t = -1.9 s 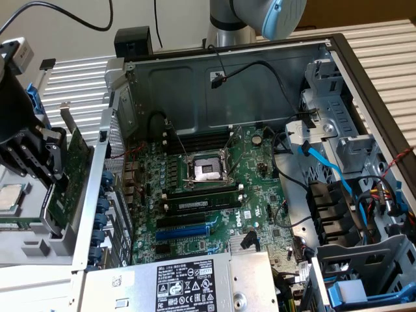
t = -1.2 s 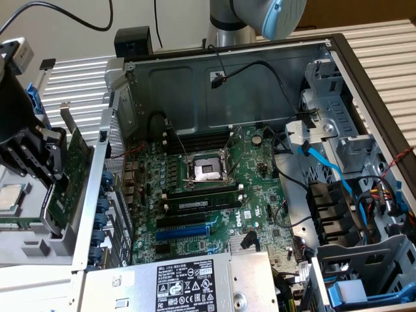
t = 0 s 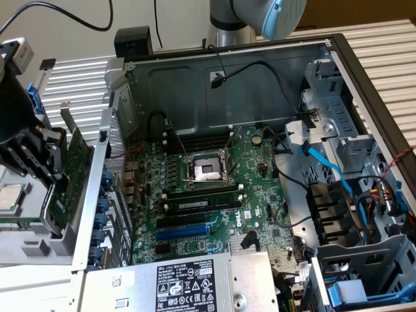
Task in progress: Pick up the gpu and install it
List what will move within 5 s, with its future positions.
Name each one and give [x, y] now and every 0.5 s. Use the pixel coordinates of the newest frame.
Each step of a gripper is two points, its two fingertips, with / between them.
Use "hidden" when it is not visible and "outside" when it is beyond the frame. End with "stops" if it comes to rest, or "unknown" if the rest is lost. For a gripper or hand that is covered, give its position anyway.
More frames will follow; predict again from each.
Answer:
green graphics card: [68, 179] [67, 178] [67, 177] [66, 176] [64, 174] [62, 172] [60, 169] [57, 166] [54, 160] [49, 155] [45, 147]
black robot gripper: [53, 189]/[62, 189] [53, 187]/[62, 186] [53, 186]/[62, 185] [51, 185]/[61, 184] [50, 183]/[59, 182] [48, 181]/[58, 180] [45, 177]/[56, 176] [43, 174]/[53, 173] [39, 168]/[50, 167] [35, 162]/[46, 161] [30, 153]/[41, 152]

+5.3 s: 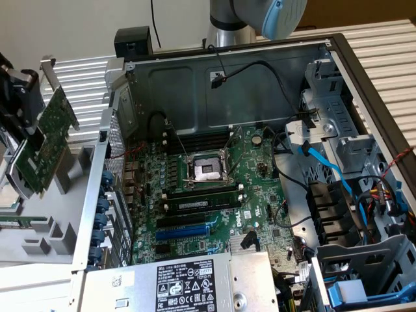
green graphics card: [42, 142] [35, 131] [28, 118] [24, 105] [21, 95] [24, 94] [27, 93] [32, 91] [38, 80] [44, 69] [44, 65]
black robot gripper: [27, 148]/[38, 147] [20, 135]/[32, 134] [13, 122]/[24, 120] [7, 108]/[19, 106] [3, 97]/[15, 95] [6, 96]/[19, 94] [10, 95]/[23, 93] [15, 93]/[28, 91] [23, 82]/[36, 81] [29, 70]/[42, 69] [30, 67]/[43, 65]

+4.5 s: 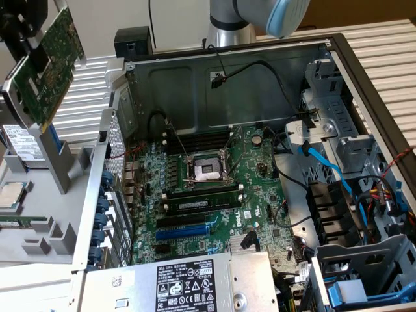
green graphics card: [44, 69] [44, 65] [45, 63] [44, 61] [43, 60] [42, 59] [46, 57] [58, 55] [69, 52] [80, 50] [92, 50]
black robot gripper: [29, 70]/[42, 69] [30, 67]/[43, 65] [30, 64]/[44, 63] [29, 63]/[43, 61] [29, 62]/[42, 60] [28, 60]/[41, 59] [32, 59]/[46, 58] [45, 56]/[59, 55] [58, 54]/[71, 53] [70, 51]/[84, 51] [83, 50]/[97, 49]

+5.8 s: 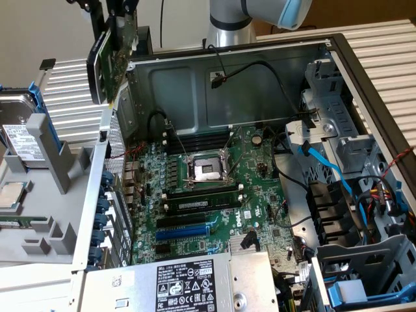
green graphics card: [112, 52] [118, 53] [122, 53] [127, 53] [133, 53] [140, 53] [150, 52] [158, 52] [166, 51] [173, 50] [180, 49]
black robot gripper: [104, 49]/[118, 48] [110, 49]/[124, 48] [114, 49]/[127, 48] [119, 48]/[133, 48] [125, 48]/[139, 47] [133, 47]/[146, 47] [143, 47]/[156, 46] [152, 46]/[165, 45] [160, 45]/[173, 44] [166, 44]/[180, 43] [172, 44]/[187, 43]

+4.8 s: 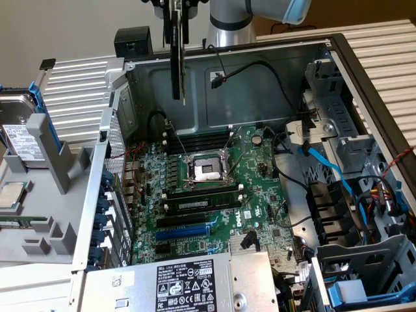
green graphics card: [178, 49] [182, 49] [187, 54] [193, 59] [199, 63] [201, 67] [202, 69] [202, 72] [202, 75] stops
black robot gripper: [171, 44]/[185, 43] [174, 44]/[188, 43] [179, 49]/[194, 48] [184, 55]/[199, 54] [189, 61]/[204, 59] [193, 65]/[207, 62] [194, 68]/[208, 64] [196, 70]/[209, 66] [197, 73]/[210, 67] [199, 75]/[211, 69] [200, 76]/[212, 70]

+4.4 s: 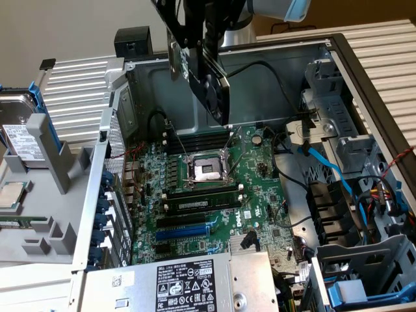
green graphics card: [203, 77] [203, 78] [203, 79] [204, 79] [206, 80] [206, 80] [207, 81] [208, 81] [208, 82] [207, 83] [205, 86]
black robot gripper: [198, 75]/[211, 69] [200, 76]/[212, 70] [201, 78]/[212, 71] [202, 79]/[213, 72] [204, 80]/[213, 72] [206, 81]/[214, 73] [207, 82]/[214, 73] [209, 82]/[215, 74] [210, 83]/[215, 74] stops

